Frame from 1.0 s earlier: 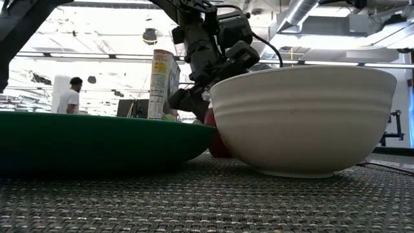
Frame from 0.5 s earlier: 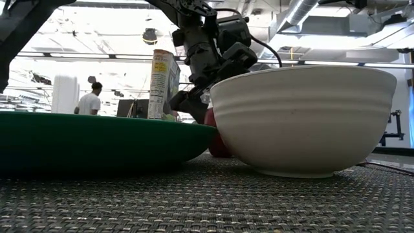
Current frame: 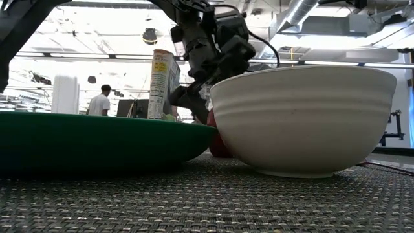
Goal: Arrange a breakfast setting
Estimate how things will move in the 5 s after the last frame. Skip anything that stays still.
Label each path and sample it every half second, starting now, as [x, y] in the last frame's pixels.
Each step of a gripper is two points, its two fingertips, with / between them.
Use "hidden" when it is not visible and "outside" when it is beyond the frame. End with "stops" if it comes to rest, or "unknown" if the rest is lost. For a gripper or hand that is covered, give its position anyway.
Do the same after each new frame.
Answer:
robot's left gripper: [209, 125]/[239, 103] [210, 65]/[233, 33] outside outside outside [117, 38]/[112, 9] [119, 63]/[114, 35] [117, 69]/[116, 44] [117, 75]/[114, 48] [113, 89]/[112, 66] [113, 89]/[112, 66]
robot's right gripper: outside/[319, 8] outside outside outside outside outside/[334, 12] [355, 6]/[327, 33] [354, 11]/[326, 37] [348, 42]/[324, 67] stops

